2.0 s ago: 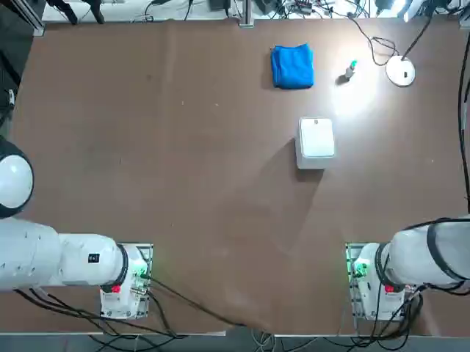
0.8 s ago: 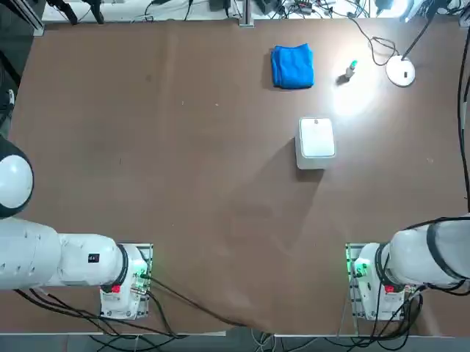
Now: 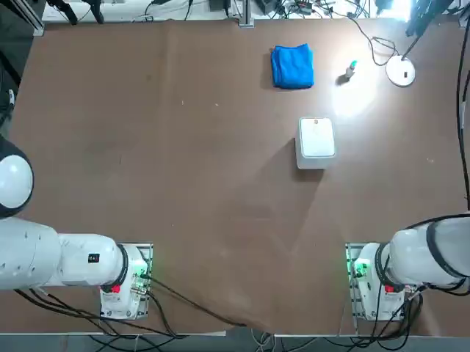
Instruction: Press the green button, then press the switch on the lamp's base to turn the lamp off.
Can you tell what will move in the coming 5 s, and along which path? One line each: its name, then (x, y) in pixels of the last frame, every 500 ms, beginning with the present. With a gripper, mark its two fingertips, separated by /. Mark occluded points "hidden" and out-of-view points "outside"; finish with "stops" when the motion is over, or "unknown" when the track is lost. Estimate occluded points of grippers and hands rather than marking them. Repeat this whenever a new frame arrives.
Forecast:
right gripper: (408, 35)/(418, 37) (397, 39)/(402, 40) (377, 45)/(380, 45) (361, 54)/(363, 55) (357, 56)/(360, 58) (354, 58)/(357, 60) (352, 60)/(355, 61) stops

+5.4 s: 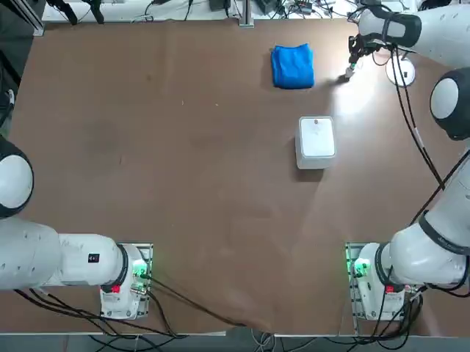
right gripper: (350, 62)/(352, 64) (350, 62)/(352, 64) (350, 62)/(352, 64) (351, 60)/(354, 62) (355, 51)/(358, 53) (367, 46)/(370, 48) (388, 49)/(391, 50) (412, 53)/(415, 54) (430, 58)/(433, 60) (430, 63)/(433, 65) (421, 67)/(424, 69)

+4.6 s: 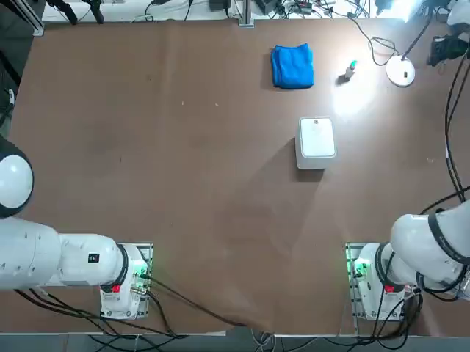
right gripper: (428, 65)/(431, 66) (419, 68)/(421, 70) (409, 72)/(411, 73) (404, 75)/(406, 76) (403, 75)/(405, 77) (401, 77)/(404, 78) (401, 77)/(403, 78) (401, 76)/(403, 78) (400, 77)/(402, 78) (400, 77)/(402, 78) (405, 76)/(407, 77)

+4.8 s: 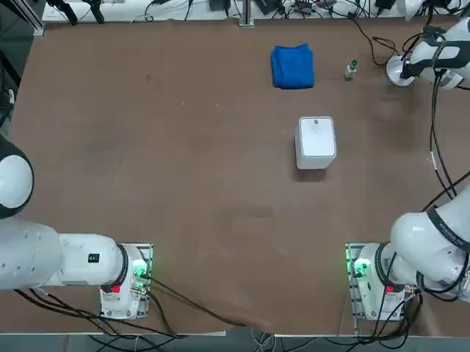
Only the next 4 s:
right gripper: (400, 77)/(402, 78) (409, 75)/(412, 77) (417, 75)/(426, 78) (413, 60)/(434, 62) (395, 34)/(421, 34) (372, 26)/(397, 25) (374, 10)/(399, 8) (386, 13)/(411, 13) (379, 15)/(400, 15)

